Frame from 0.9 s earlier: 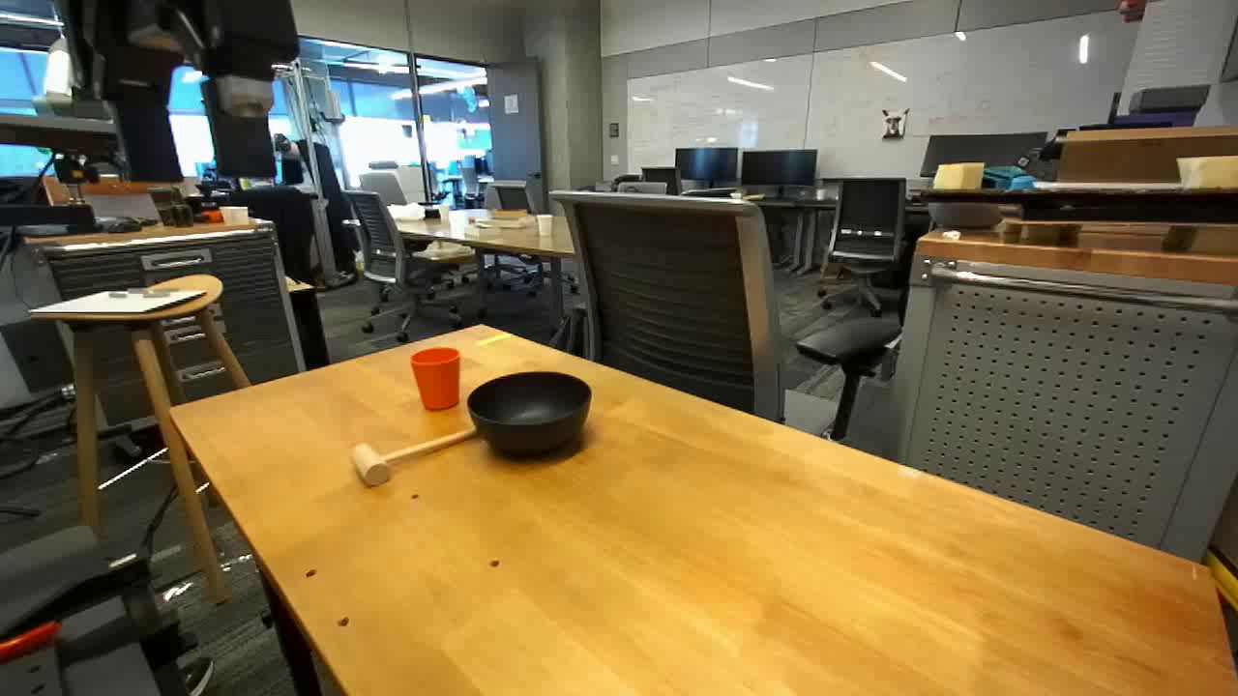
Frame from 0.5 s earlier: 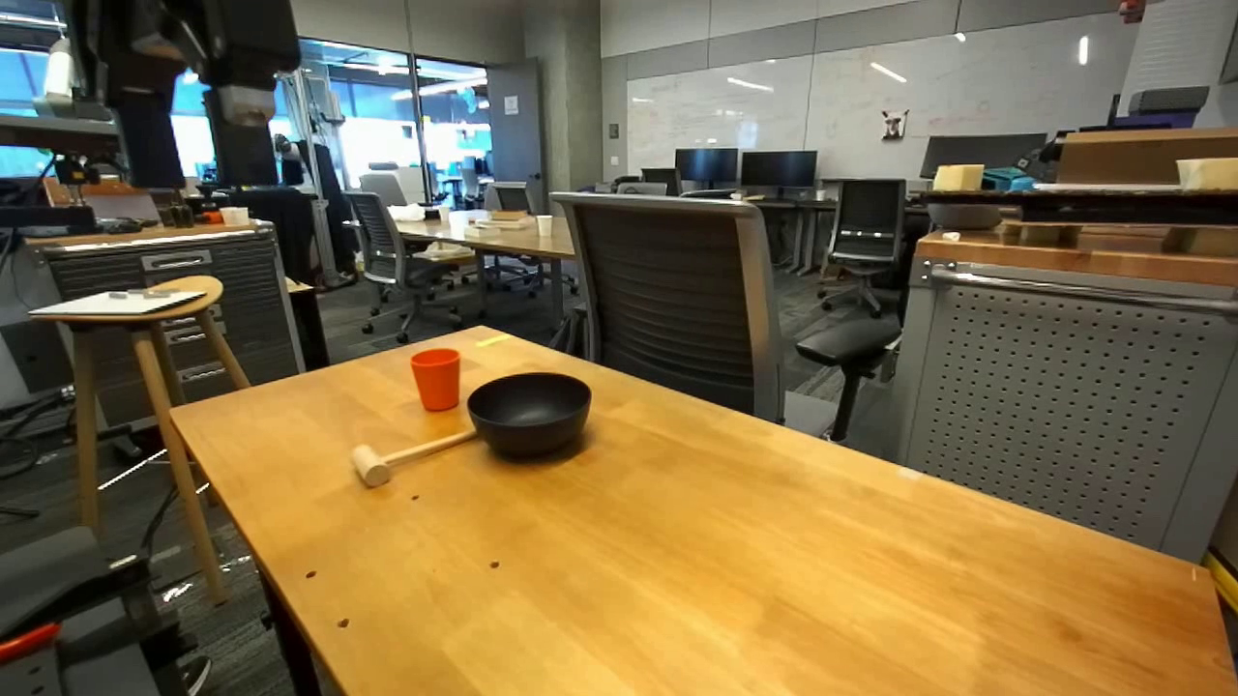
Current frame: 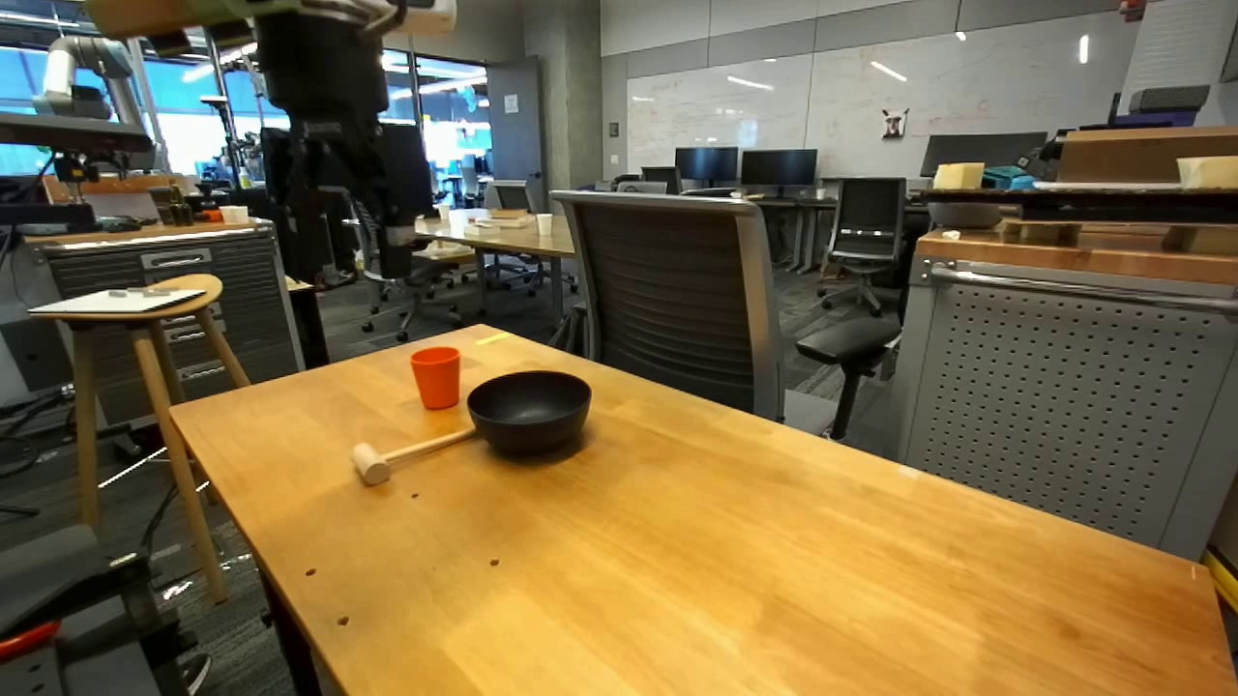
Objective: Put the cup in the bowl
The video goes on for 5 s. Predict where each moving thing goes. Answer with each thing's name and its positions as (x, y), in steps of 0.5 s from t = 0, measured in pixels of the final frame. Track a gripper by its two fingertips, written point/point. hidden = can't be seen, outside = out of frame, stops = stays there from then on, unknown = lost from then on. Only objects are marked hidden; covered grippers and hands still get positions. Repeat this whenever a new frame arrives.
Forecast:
orange plastic cup: (437, 379) (437, 379) (437, 379) (437, 379) (437, 379) (437, 379) (435, 381) (477, 365) (519, 349) (531, 356) (523, 380)
gripper: (395, 276)/(321, 267) (434, 311)/(367, 308) (476, 320)/(417, 319) (496, 347)/(442, 341) (475, 362)/(423, 352) (461, 368)/(430, 363) (461, 379)/(457, 378) (496, 350)/(492, 349) (544, 308)/(540, 308) (545, 377)/(541, 376) (533, 407)/(521, 403)

